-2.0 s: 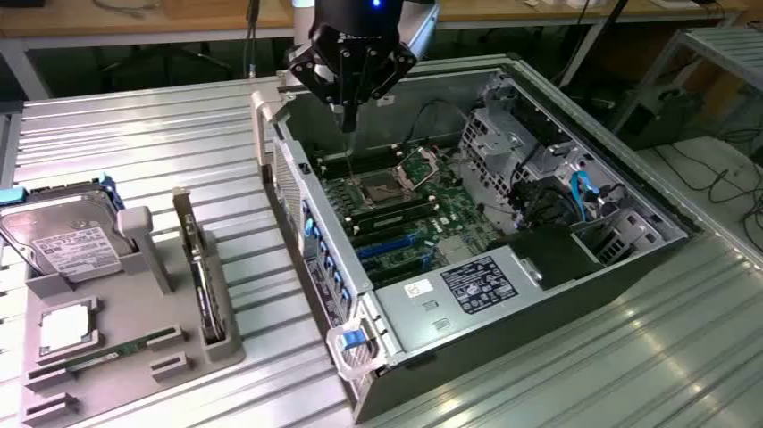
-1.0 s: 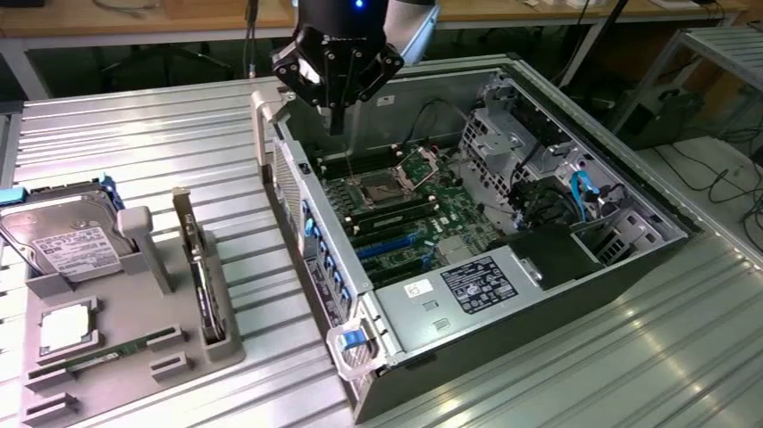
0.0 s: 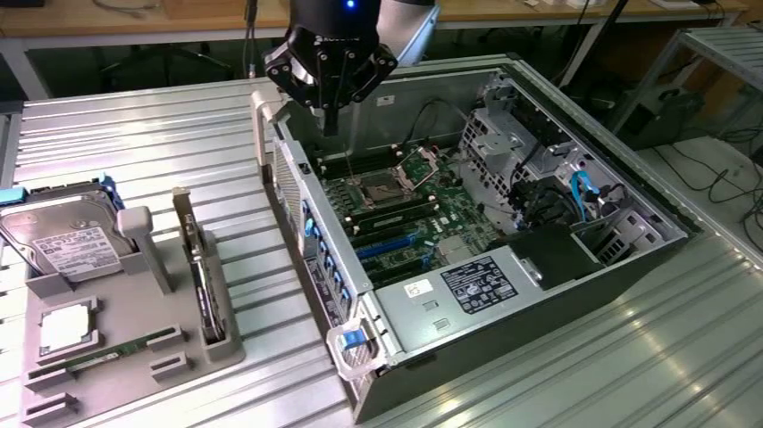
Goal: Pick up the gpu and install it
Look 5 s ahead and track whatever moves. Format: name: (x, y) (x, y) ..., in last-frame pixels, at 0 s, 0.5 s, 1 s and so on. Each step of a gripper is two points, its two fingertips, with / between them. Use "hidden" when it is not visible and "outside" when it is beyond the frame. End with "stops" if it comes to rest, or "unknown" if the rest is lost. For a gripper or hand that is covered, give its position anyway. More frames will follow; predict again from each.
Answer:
gripper: (329, 131)/(328, 131) (327, 131)/(326, 131) (325, 132)/(325, 132) (323, 132)/(322, 132) (320, 133)/(319, 133) (317, 133)/(316, 134) (314, 134)/(313, 134) (311, 135)/(310, 135) (309, 135)/(308, 135) stops

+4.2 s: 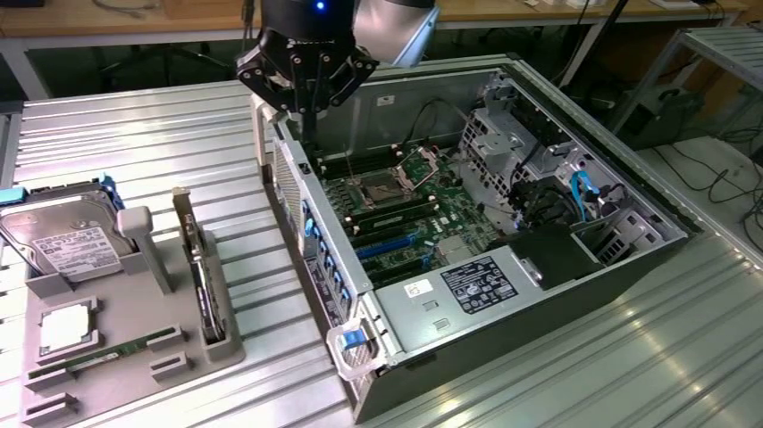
gripper: (308, 136)/(307, 136) (305, 136)/(305, 136) (302, 137)/(302, 137) (298, 139)/(298, 139) (263, 150)/(262, 150) (256, 151)/(255, 152) (250, 153)/(250, 153) (246, 154)/(246, 155) (242, 156)/(241, 156) (237, 158)/(237, 158) (233, 159)/(233, 159)

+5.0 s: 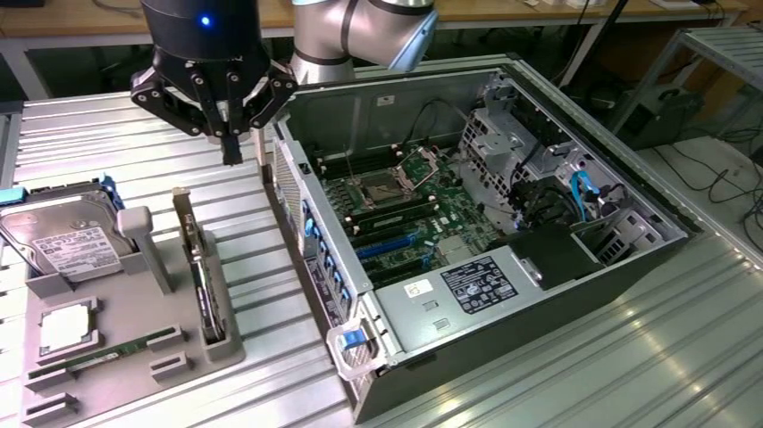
gripper: (233, 159)/(233, 159) (229, 161)/(229, 161) (224, 163)/(223, 163) (219, 165)/(218, 165) (209, 168)/(208, 168) (202, 171)/(202, 171) (194, 174)/(194, 174) (187, 176)/(186, 176) (181, 178)/(180, 178) stops

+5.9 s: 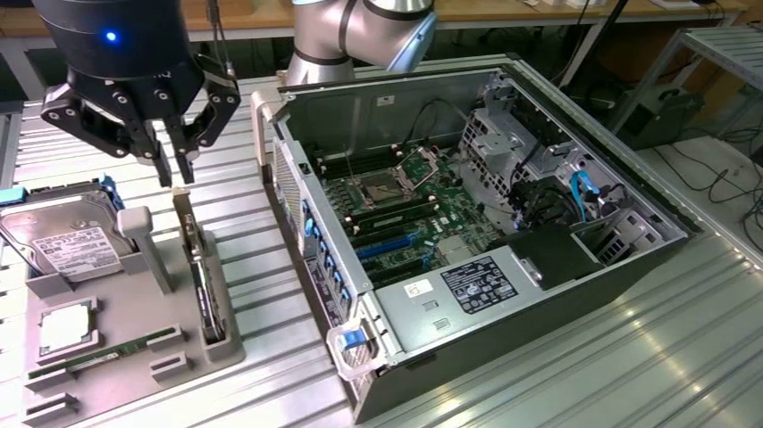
gripper: (183, 178)/(175, 179) (200, 175)/(157, 181) (208, 172)/(147, 181) (208, 175)/(148, 184) (209, 179)/(150, 188) (210, 184)/(151, 193) (211, 187)/(153, 197) (212, 190)/(154, 200) (213, 194)/(155, 204) stops

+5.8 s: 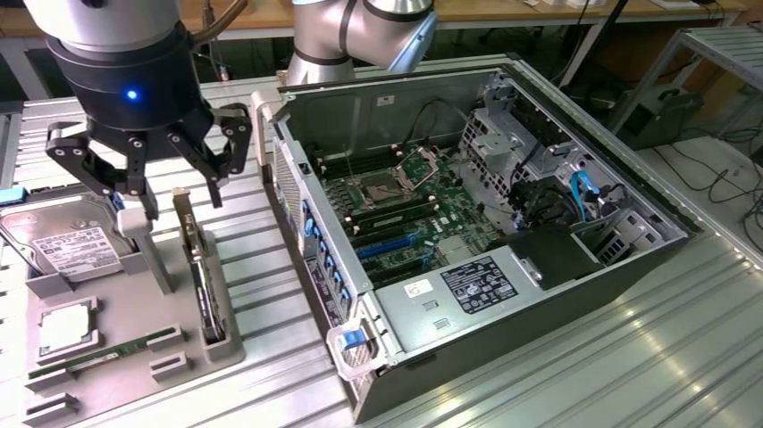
gripper: (215, 202)/(158, 212) (215, 203)/(158, 214) (216, 205)/(159, 216) (216, 207)/(160, 218) (217, 209)/(160, 220) (217, 211)/(161, 222) (218, 213)/(162, 224) (218, 215)/(163, 226) (219, 217)/(163, 229) stops

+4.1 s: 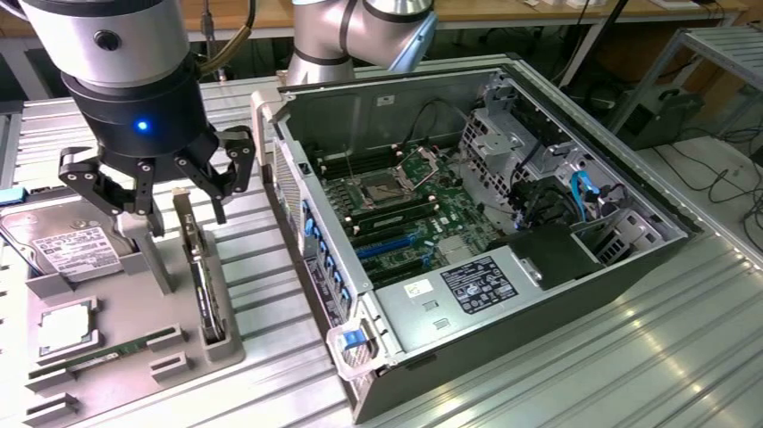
gripper: (219, 218)/(164, 229) (219, 220)/(164, 231) (220, 222)/(165, 234) (220, 224)/(166, 236) (221, 226)/(166, 238) (221, 228)/(167, 239) (222, 230)/(168, 242) (223, 234)/(169, 245) (224, 237)/(170, 249) stops

